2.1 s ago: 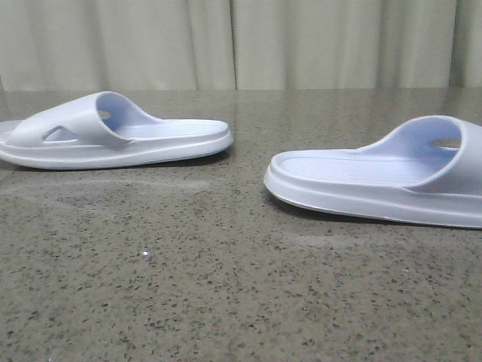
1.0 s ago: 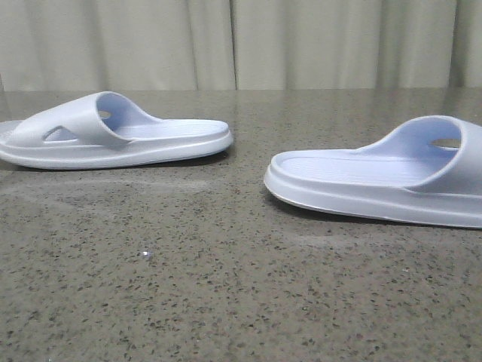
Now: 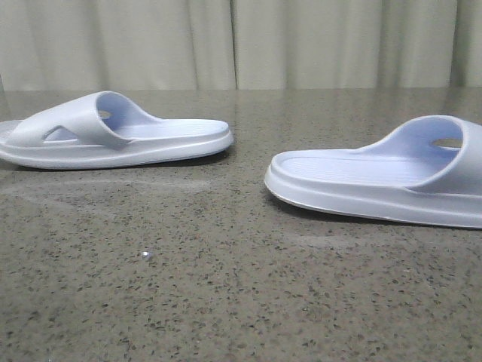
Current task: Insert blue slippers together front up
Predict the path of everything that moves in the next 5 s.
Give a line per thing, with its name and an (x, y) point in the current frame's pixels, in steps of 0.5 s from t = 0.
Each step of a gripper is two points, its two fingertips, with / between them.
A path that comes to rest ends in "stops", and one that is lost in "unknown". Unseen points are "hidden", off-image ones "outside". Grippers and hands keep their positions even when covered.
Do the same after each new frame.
pale blue slipper: (113, 136) (113, 136) (113, 136) (113, 136) (113, 136) (113, 136) (113, 136) (113, 136) (113, 136) (113, 136) (114, 126)
pale blue slipper: (393, 176) (393, 176) (393, 176) (393, 176) (393, 176) (393, 176) (386, 176) (385, 175) (384, 174) (384, 174) (389, 154)
left gripper: outside outside outside outside outside outside outside outside outside (12, 131)/(1, 157) (12, 100)/(3, 122)

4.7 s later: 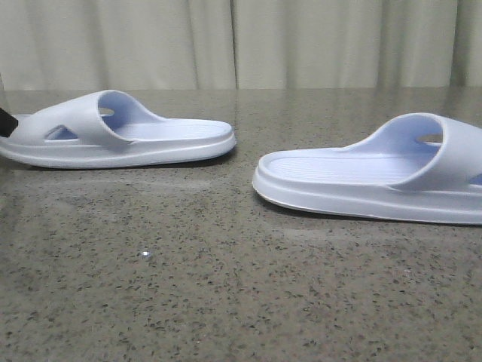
pale blue slipper: (114, 134) (114, 121) (124, 89) (133, 59) (134, 48) (114, 76) (117, 61) (127, 54) (125, 90) (118, 131) (119, 143)
pale blue slipper: (384, 173) (392, 141) (365, 82) (340, 32) (307, 33) (234, 66) (227, 54) (242, 52) (240, 85) (214, 110) (207, 107)
left gripper: (14, 128)/(3, 149) (11, 81)/(3, 104) (13, 48)/(4, 71) (16, 17)/(5, 41) (20, 4)/(7, 25) (18, 4)/(6, 24) outside (17, 1)/(6, 18) (12, 37)/(4, 58) (11, 47)/(6, 68) (15, 9)/(12, 23)
right gripper: outside outside outside outside (432, 26)/(444, 46) (345, 64)/(355, 81) (332, 59)/(343, 78) (374, 40)/(384, 61) (428, 17)/(436, 40) (432, 11)/(439, 35) (423, 7)/(429, 24)

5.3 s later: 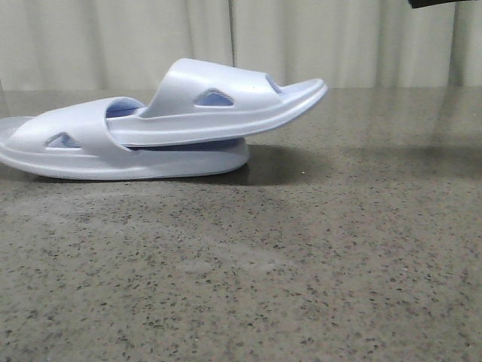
right gripper: (409, 0)/(413, 6) (419, 33)/(423, 53) outside outside outside outside outside outside outside outside outside

